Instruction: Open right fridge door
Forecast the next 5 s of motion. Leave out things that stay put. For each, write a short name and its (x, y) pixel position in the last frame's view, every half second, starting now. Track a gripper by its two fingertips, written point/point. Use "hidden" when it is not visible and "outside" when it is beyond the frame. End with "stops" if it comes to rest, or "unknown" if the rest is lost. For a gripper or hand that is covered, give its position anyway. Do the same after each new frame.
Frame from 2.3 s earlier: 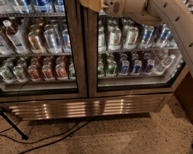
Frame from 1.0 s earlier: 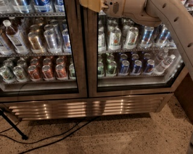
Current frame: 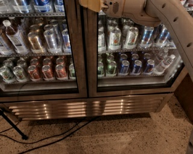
robot gripper: (80, 0)/(83, 8) (80, 0)/(83, 8) (80, 0)/(83, 8) (79, 0)/(82, 8) (77, 5)/(79, 10) (74, 10)/(75, 12) (73, 10)/(74, 12) (73, 11)/(74, 13) stops

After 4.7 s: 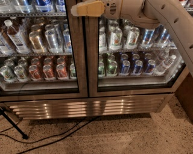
robot gripper: (72, 11)/(73, 12) (71, 10)/(72, 12) (71, 10)/(72, 12) (70, 10)/(71, 12) (69, 9)/(70, 11) (68, 9)/(70, 11) (68, 8)/(70, 10) (68, 8)/(70, 10) (68, 7)/(69, 9) (68, 7)/(69, 9) (67, 6)/(68, 8)

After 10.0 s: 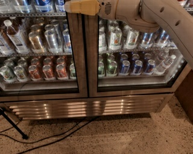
robot gripper: (65, 7)/(67, 8) (66, 7)/(67, 9) (66, 7)/(67, 9) (66, 7)/(67, 9) (66, 8)/(67, 10) (66, 9)/(67, 11) (65, 9)/(66, 11) (64, 10)/(65, 11) (64, 11)/(65, 12) stops

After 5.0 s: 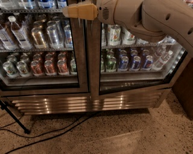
robot gripper: (64, 11)/(65, 13) (64, 11)/(65, 13) (65, 11)/(66, 12) (67, 9)/(69, 11) (75, 4)/(77, 10) (83, 0)/(86, 9) (86, 0)/(89, 9) (86, 0)/(89, 9) (86, 0)/(89, 9) (75, 5)/(77, 10) (69, 9)/(70, 11)

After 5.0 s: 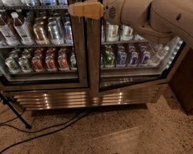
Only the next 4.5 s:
glass fridge door with steel frame: (135, 46) (137, 49) (138, 51) (139, 52) (139, 52) (139, 53) (140, 53) (141, 54) (143, 56) (145, 57)
robot gripper: (69, 9)/(70, 11) (77, 6)/(79, 8) (122, 8)/(123, 10) (162, 11)/(163, 14) outside outside outside outside outside outside

